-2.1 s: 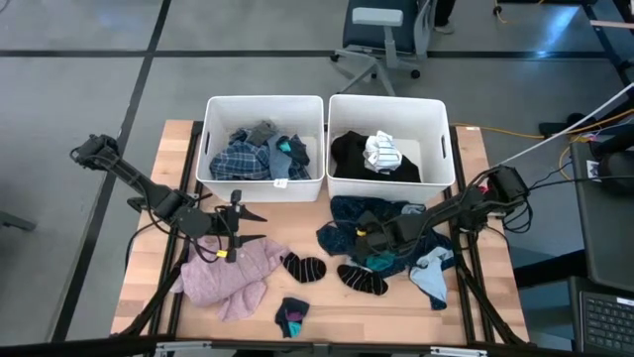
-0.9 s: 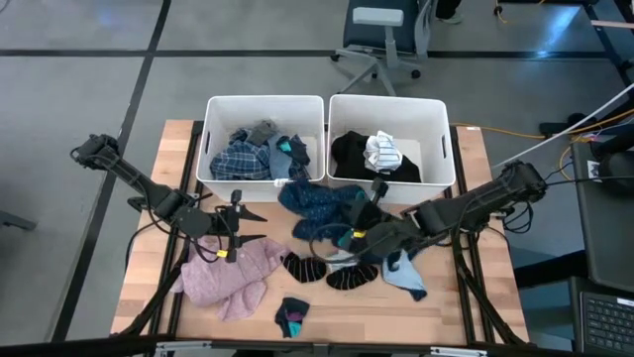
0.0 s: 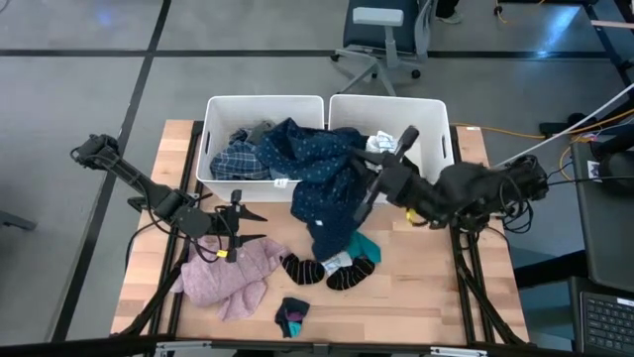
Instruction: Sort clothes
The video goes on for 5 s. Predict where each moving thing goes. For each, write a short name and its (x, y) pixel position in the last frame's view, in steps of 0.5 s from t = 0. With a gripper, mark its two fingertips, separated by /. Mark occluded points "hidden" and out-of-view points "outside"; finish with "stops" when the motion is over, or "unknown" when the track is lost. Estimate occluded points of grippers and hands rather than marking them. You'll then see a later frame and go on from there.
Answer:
navy polka-dot shirt: (319, 178) (309, 141) (303, 148) (297, 166) (293, 174) (293, 173) (293, 173) (293, 173) (292, 172) (290, 170) (289, 167)
robot's right gripper: (342, 146)/(344, 144) (330, 92)/(332, 91) (292, 76)/(294, 75) (272, 111)/(273, 109) (279, 129)/(290, 112) (323, 192)/(332, 170) (350, 220)/(359, 204) (334, 220)/(343, 204) (315, 219)/(322, 203) (306, 214)/(314, 197) (304, 205)/(305, 204)

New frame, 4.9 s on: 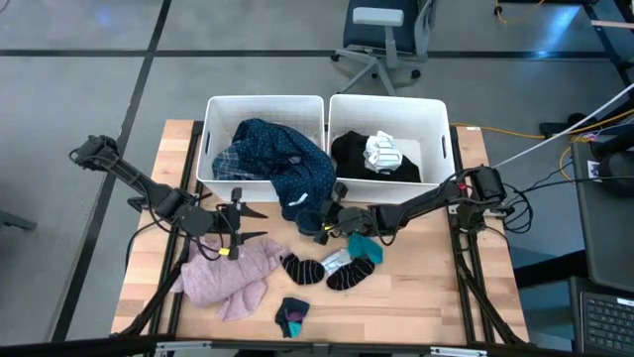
navy polka-dot shirt: (289, 170) (287, 154) (285, 139) (283, 130) (282, 143) (282, 150) stops
robot's right gripper: (307, 205)/(308, 204) (291, 187)/(291, 187) (277, 133)/(277, 133) (303, 46)/(304, 45) (272, 110)/(273, 109) (287, 141)/(289, 138) (292, 151)/(299, 134) (316, 194)/(319, 173) (342, 242)/(343, 222) (336, 280)/(336, 261) (330, 291)/(331, 272)

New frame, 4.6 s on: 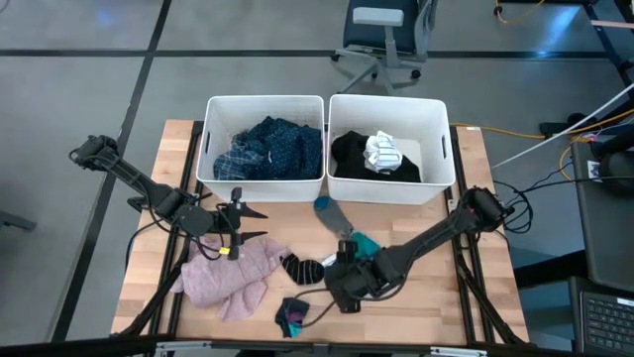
black striped sock: hidden hidden hidden hidden hidden (344, 238) (374, 175) (363, 156) (356, 153) stops
robot's right gripper: (332, 283)/(332, 264) (331, 293)/(332, 273) (334, 292)/(335, 274) (336, 282)/(336, 280) (332, 277)/(332, 277) (337, 238)/(337, 237) (371, 146)/(372, 146) (381, 125)/(381, 124) (370, 141)/(380, 133) (352, 180)/(362, 166) (325, 251)/(326, 234)

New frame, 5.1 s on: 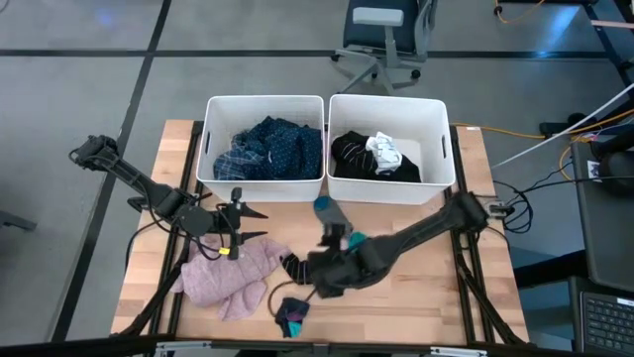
black striped sock: (303, 270) hidden hidden hidden (319, 235) (348, 198) (372, 182) (396, 167) (401, 170) hidden (406, 172)
robot's right gripper: (318, 261)/(318, 244) (295, 280)/(294, 264) (296, 276)/(296, 260) (299, 268)/(299, 267) (316, 240)/(317, 240) (358, 168)/(358, 167) (385, 139)/(386, 139) (380, 149)/(385, 145) (370, 157)/(382, 148) (359, 215)/(365, 200) (351, 266)/(352, 249)

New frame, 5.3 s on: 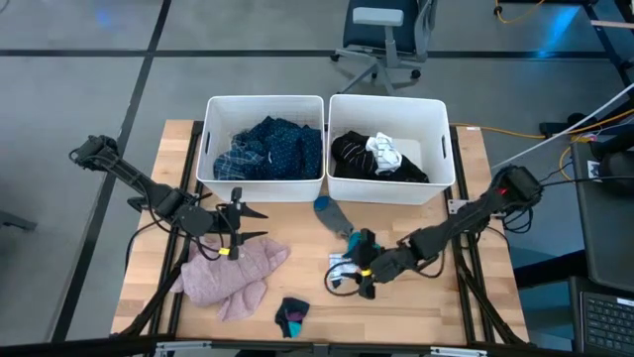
white striped sock: (342, 269) (342, 269) (336, 265) (334, 262) (331, 254) (357, 202) (389, 148) (403, 161) hidden hidden hidden
robot's right gripper: (342, 274)/(343, 257) (336, 272)/(338, 257) (331, 267)/(333, 254) (332, 259)/(332, 259) (327, 255)/(327, 254) (349, 204)/(350, 202) (395, 145)/(397, 144) (410, 143)/(412, 143) (405, 152)/(414, 147) (381, 153)/(394, 144) (350, 203)/(358, 187)

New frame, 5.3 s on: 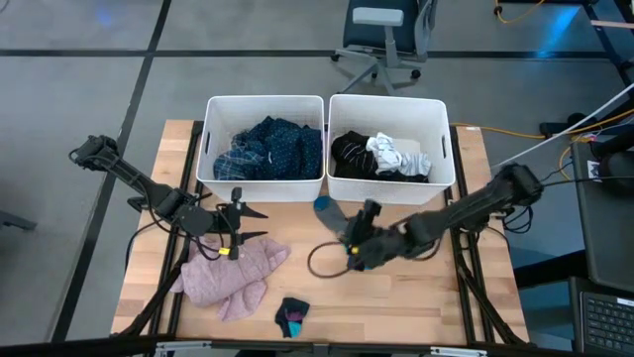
gray sock with blue toe: (333, 216) (333, 216) (330, 218) (320, 228) (308, 240) (306, 243) (306, 241) (305, 240) (298, 233) (278, 200) (259, 167)
robot's left gripper: (268, 218)/(268, 232) (268, 218)/(268, 232) (268, 218)/(268, 232) (270, 220)/(270, 234) (285, 236)/(283, 249) (299, 245)/(296, 257) (308, 238)/(306, 250) (307, 242)/(306, 245) (306, 243)/(306, 243) (295, 230)/(295, 231) (254, 163)/(254, 163)
robot's right gripper: (338, 236)/(344, 219) (335, 236)/(341, 221) (336, 236)/(340, 228) (325, 239)/(326, 237) (313, 247)/(313, 246) (313, 247)/(313, 246) (313, 247)/(313, 246) (312, 248)/(312, 247) (308, 259)/(310, 250) (341, 252)/(346, 238) (339, 249)/(345, 236)

